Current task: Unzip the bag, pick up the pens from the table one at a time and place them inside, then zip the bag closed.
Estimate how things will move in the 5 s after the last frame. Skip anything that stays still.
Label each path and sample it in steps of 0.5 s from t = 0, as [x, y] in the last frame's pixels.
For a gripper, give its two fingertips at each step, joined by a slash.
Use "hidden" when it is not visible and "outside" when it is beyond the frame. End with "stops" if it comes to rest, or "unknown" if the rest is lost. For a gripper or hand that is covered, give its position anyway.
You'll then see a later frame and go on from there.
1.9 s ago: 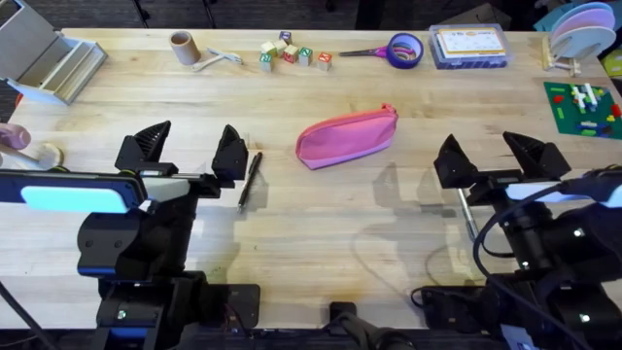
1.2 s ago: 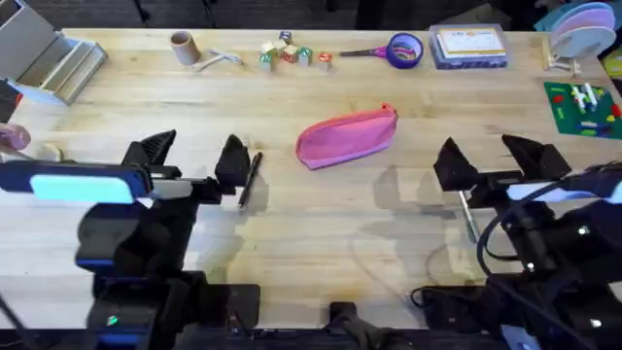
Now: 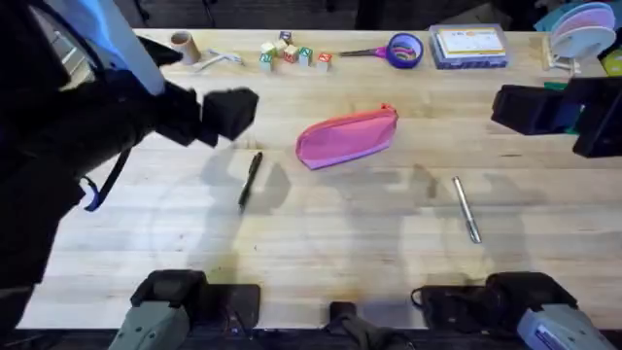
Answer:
robot's left gripper: [185, 54]/[245, 85] [253, 77]/[280, 131] [268, 85]/[289, 136] [273, 95]/[292, 141] [279, 108]/[296, 148] [282, 111]/[298, 148] [304, 119]/[315, 155] [312, 120]/[322, 157] [319, 131]/[322, 145] [320, 137]/[320, 137] [320, 137]/[320, 137]
robot's right gripper: [502, 93]/[571, 92] [502, 93]/[571, 92] [502, 93]/[571, 92] [502, 94]/[571, 92] [502, 94]/[571, 92] [502, 94]/[571, 92] [502, 94]/[571, 92] [501, 94]/[571, 92] [502, 94]/[571, 92] [493, 98]/[560, 93] [441, 74]/[491, 70]

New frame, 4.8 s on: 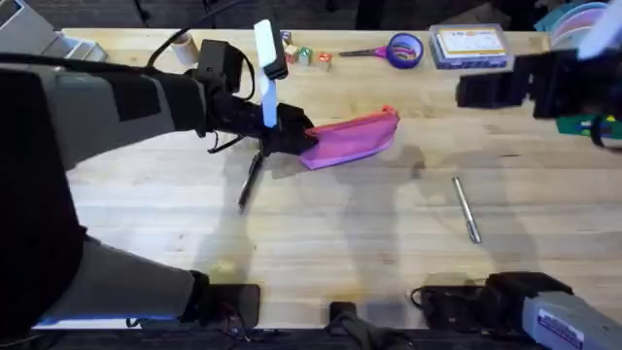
robot's right gripper: [459, 89]/[513, 84] [415, 70]/[460, 65] [398, 77]/[440, 74] [367, 102]/[404, 93] [361, 108]/[396, 102] [366, 108]/[389, 104] [376, 109]/[382, 108] [380, 108]/[380, 108] [380, 95]/[380, 95] [353, 100]/[353, 100] [318, 109]/[318, 109]

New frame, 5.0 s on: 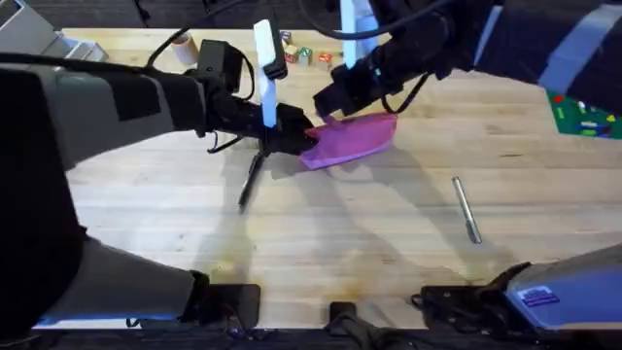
robot's left gripper: [320, 138]/[320, 138] [319, 137]/[319, 137] [319, 137]/[319, 137] [319, 137]/[319, 138] [316, 121]/[324, 157] [299, 106]/[311, 145] [274, 98]/[292, 139] stops
robot's right gripper: [318, 109]/[318, 109] [291, 113]/[291, 113] [290, 115]/[327, 104] [338, 108]/[377, 88] [340, 109]/[379, 87] [340, 102]/[375, 72] [355, 110]/[365, 57] [365, 118]/[360, 60] [365, 95]/[365, 94] [369, 97]/[369, 97] [363, 110]/[363, 110]

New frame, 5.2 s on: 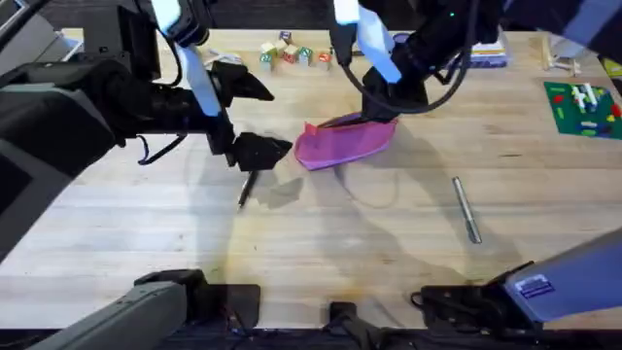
robot's right gripper: [359, 115]/[359, 115] [352, 124]/[352, 124] [351, 133]/[350, 129] [354, 149]/[348, 113] [356, 150]/[349, 114] [364, 135]/[359, 91] [387, 108]/[394, 50] [430, 93]/[462, 34] [453, 124]/[504, 86] [476, 153]/[538, 134] [480, 153]/[543, 139]

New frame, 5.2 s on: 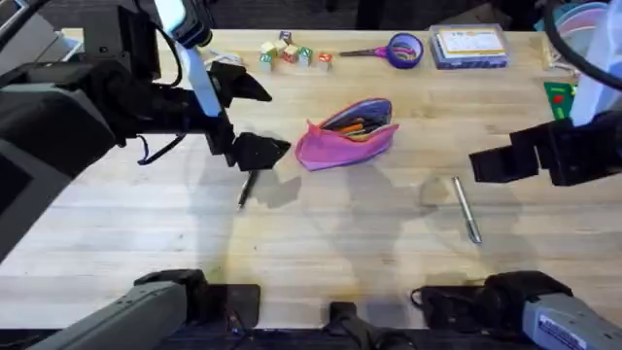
silver pen: [466, 210] [466, 210] [466, 210] [466, 210] [466, 210] [466, 207] [464, 202] [477, 160] [441, 113] [402, 87] [385, 95]
robot's right gripper: [481, 162]/[544, 148] [460, 185]/[515, 175] [448, 183]/[498, 179] [440, 188]/[485, 185] [439, 196]/[482, 193] [461, 196]/[462, 195] [463, 191]/[463, 191] [477, 142]/[477, 142] [467, 85]/[467, 85] [386, 78]/[386, 78] [371, 93]/[371, 93]

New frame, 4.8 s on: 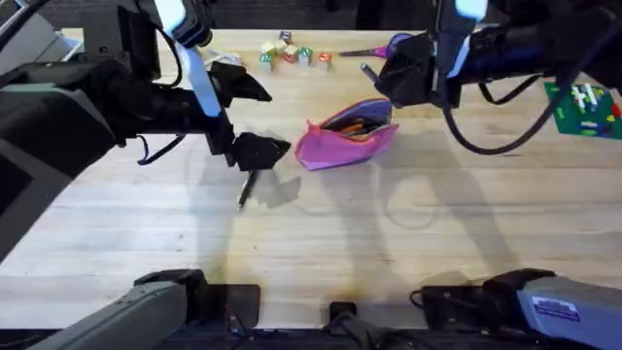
silver pen: [388, 88] [382, 104] [356, 125] [358, 133] stops
robot's left gripper: [271, 98]/[291, 139] [271, 98]/[291, 139] [271, 98]/[291, 139] [271, 98]/[291, 139] [271, 98]/[291, 139] [265, 100]/[286, 140] [226, 106]/[262, 143] [211, 138]/[255, 162] [208, 145]/[253, 166] [217, 154]/[259, 168] [228, 156]/[267, 169]
robot's right gripper: [375, 83]/[375, 82] [366, 102]/[366, 102] [349, 129]/[349, 129] [351, 147]/[342, 117] [353, 150]/[341, 107] [359, 125]/[360, 69] [378, 115]/[401, 52] [417, 83]/[470, 31] [422, 86]/[476, 37] [422, 92]/[475, 44] [424, 91]/[477, 43]

